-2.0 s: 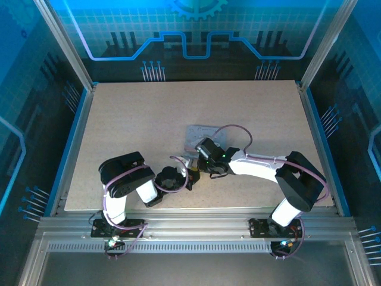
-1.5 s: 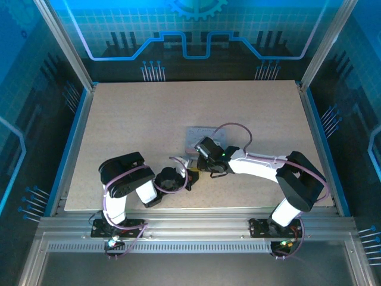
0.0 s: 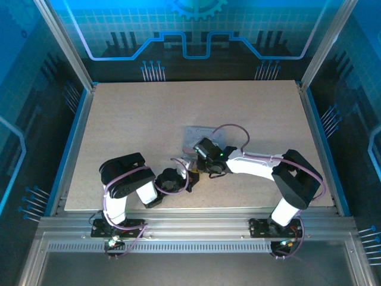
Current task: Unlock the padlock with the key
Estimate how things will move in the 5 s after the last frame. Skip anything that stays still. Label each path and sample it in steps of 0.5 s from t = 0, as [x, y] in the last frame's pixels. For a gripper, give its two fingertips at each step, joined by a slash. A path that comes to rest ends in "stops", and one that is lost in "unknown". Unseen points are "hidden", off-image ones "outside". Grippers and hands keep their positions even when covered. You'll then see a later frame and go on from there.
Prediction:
light blue cartoon tin box: [204, 142] [205, 143] [207, 143] [208, 145] [210, 146] [214, 144] [218, 142] [223, 140] [227, 141] [229, 141] [230, 141]
small blue padlock: hidden hidden hidden hidden [205, 160] [214, 159] [223, 158] [230, 157] [236, 156] [239, 155] [241, 154]
small silver keys on ring: hidden hidden hidden hidden hidden hidden [222, 169] [227, 167] [233, 164] [236, 162] [238, 161]
robot's left gripper: [200, 172]/[200, 172] [194, 172]/[198, 175] [190, 162]/[193, 164] [191, 156]/[194, 157] [189, 154]/[191, 154] [188, 154]/[190, 154] [186, 154]/[187, 155] [186, 151]/[188, 152] [187, 150]/[189, 151] [192, 140]/[196, 141] [212, 133]/[218, 135]
robot's right gripper: [202, 166]/[204, 166] [207, 166]/[207, 166] [212, 165]/[212, 165] [212, 164]/[212, 164] [208, 165]/[208, 165] [214, 166]/[214, 166] [219, 165]/[219, 165] [227, 162]/[227, 162] [236, 161]/[236, 161] [238, 159]/[238, 159] [240, 158]/[240, 158]

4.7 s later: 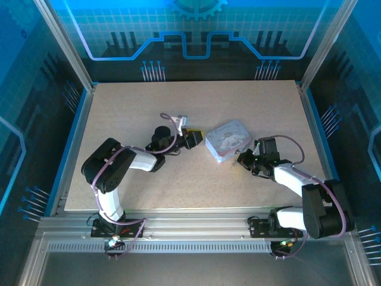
light blue cartoon tin box: [229, 141] [230, 140] [232, 139] [233, 139] [233, 138] [232, 138] [230, 138] [227, 135] [224, 132] [221, 129] [218, 125]
small blue padlock: [240, 154] [242, 154] [243, 153] [245, 152] [248, 151] hidden hidden hidden hidden hidden hidden
small silver keys on ring: [236, 161] [238, 160] [240, 159] [242, 158] [245, 156] hidden hidden hidden hidden hidden [189, 170]
robot's left gripper: [199, 131]/[204, 133] [214, 133]/[221, 136] [215, 134]/[222, 137] [216, 134]/[223, 138] [216, 134]/[223, 138] [214, 136]/[221, 141] [202, 137]/[210, 142] [183, 149]/[192, 154] [176, 152]/[186, 156] [165, 154]/[177, 157] [159, 157]/[171, 159]
robot's right gripper: [238, 159]/[238, 159] [240, 158]/[240, 158] [242, 157]/[242, 157] [245, 154]/[245, 154] [247, 152]/[247, 152] [254, 151]/[254, 151] [244, 156]/[244, 156] [230, 163]/[230, 163] [215, 146]/[215, 146] [202, 148]/[202, 148] [188, 165]/[188, 165]

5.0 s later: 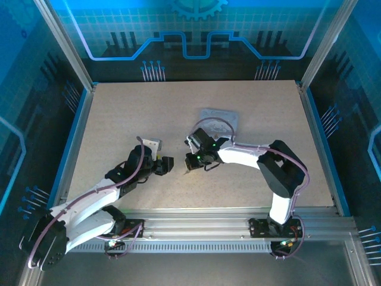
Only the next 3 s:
small silver keys on ring: [189, 170] [196, 168] [201, 166] stops
robot's left gripper: [159, 156]/[171, 159] [158, 158]/[171, 160] [139, 146]/[159, 147] [121, 145]/[142, 146] [122, 141]/[142, 140] [122, 132]/[142, 131] [122, 133]/[142, 132]
robot's right gripper: [188, 165]/[188, 165] [201, 158]/[210, 156] [248, 140]/[271, 143] [260, 134]/[281, 137] [252, 137]/[273, 137] [250, 134]/[271, 133] [250, 134]/[270, 133]

